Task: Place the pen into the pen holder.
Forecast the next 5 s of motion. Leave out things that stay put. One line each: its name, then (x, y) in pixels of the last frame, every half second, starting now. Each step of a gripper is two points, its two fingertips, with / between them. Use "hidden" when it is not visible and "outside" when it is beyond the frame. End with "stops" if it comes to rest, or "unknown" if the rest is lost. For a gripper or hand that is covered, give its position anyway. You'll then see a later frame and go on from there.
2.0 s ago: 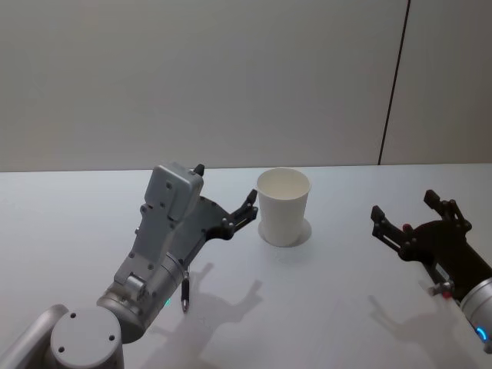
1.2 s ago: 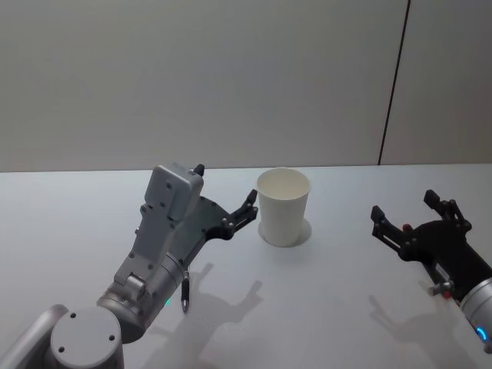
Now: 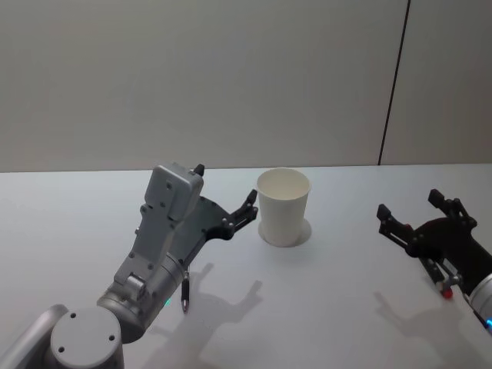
robot's right gripper: (383, 218)/(433, 203) (396, 215)/(445, 204) (406, 213)/(454, 206) (411, 214)/(458, 212) (414, 221)/(460, 222) (412, 232)/(458, 231) (409, 241)/(454, 237) (408, 246)/(452, 243) (404, 252)/(447, 250) (397, 256)/(439, 253) (395, 257)/(434, 253)

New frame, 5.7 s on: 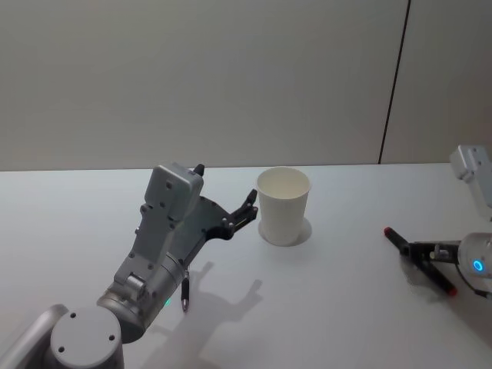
black marker with red ends: (420, 261) (421, 259) (425, 244) (424, 218) (419, 190) (401, 160) (376, 135) (361, 121) (346, 112) (329, 111) (314, 113)
robot's right gripper: (405, 257)/(419, 256) (411, 253)/(418, 252) (416, 238)/(424, 236) (419, 211)/(427, 209) (410, 183)/(419, 180) (391, 155)/(399, 150) (367, 131)/(375, 126) (354, 117)/(361, 112) (340, 110)/(348, 105) (324, 109)/(331, 104) (309, 111)/(315, 107)

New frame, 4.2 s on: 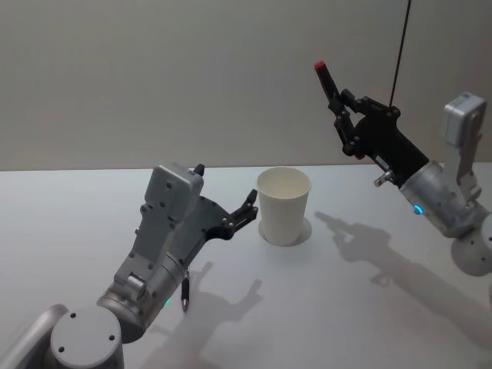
black marker with red ends: (340, 110) (322, 111) (309, 115) (299, 122) (294, 129) (291, 135) (275, 184) (287, 198) (291, 204) stops
robot's right gripper: (334, 109)/(341, 104) (317, 109)/(324, 105) (304, 113)/(311, 108) (294, 120)/(301, 115) (289, 127)/(295, 123) (286, 133)/(293, 129) (280, 139)/(293, 129) (271, 146)/(301, 125) (273, 147)/(307, 122) (282, 142)/(317, 117) (293, 145)/(331, 119)

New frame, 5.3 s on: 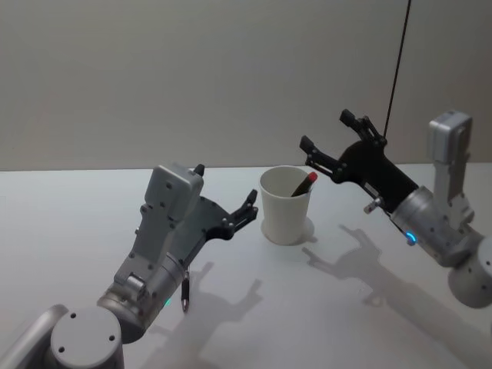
robot's left gripper: (202, 177)/(251, 202) (202, 177)/(251, 202) (202, 177)/(251, 202) (202, 177)/(251, 202) (202, 177)/(251, 202) (202, 177)/(251, 202) (197, 178)/(246, 202) (186, 183)/(234, 206) (170, 201)/(218, 221) (161, 216)/(208, 234) (156, 230)/(201, 249)
robot's right gripper: (305, 149)/(344, 123) (334, 160)/(377, 136) (360, 174)/(406, 153) (382, 183)/(429, 164) (399, 193)/(447, 178) (406, 199)/(454, 186) (407, 202)/(456, 189) stops

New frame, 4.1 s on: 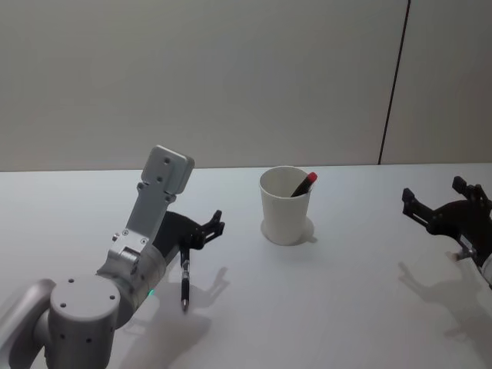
robot's left gripper: (168, 205)/(215, 224) (160, 218)/(207, 236) (155, 233)/(200, 252) (154, 247)/(198, 265) (154, 255)/(199, 268) (152, 260)/(198, 271) (152, 265)/(197, 276) (153, 270)/(198, 282) (154, 276)/(199, 287) (154, 279)/(199, 290) (162, 281)/(193, 289)

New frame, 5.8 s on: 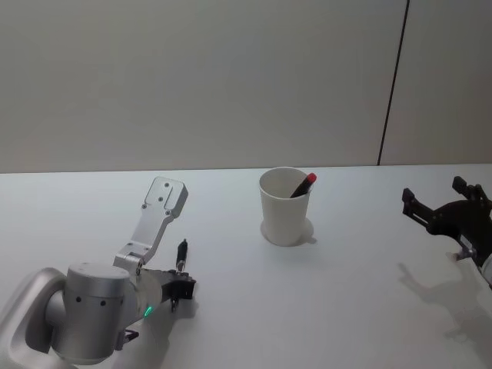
black and silver ballpoint pen: (179, 274) (178, 268) (174, 244) (175, 214) (189, 186) (214, 168) (241, 161) (271, 168) (297, 171) (323, 174) (338, 175)
robot's left gripper: (172, 286)/(181, 288) (171, 278)/(178, 280) (166, 256)/(174, 258) (166, 227)/(173, 229) (179, 199)/(186, 202) (203, 182)/(210, 186) (230, 178)/(237, 183) (260, 182)/(266, 188) (287, 185)/(294, 191) (312, 187)/(318, 193) (332, 190)/(338, 196)

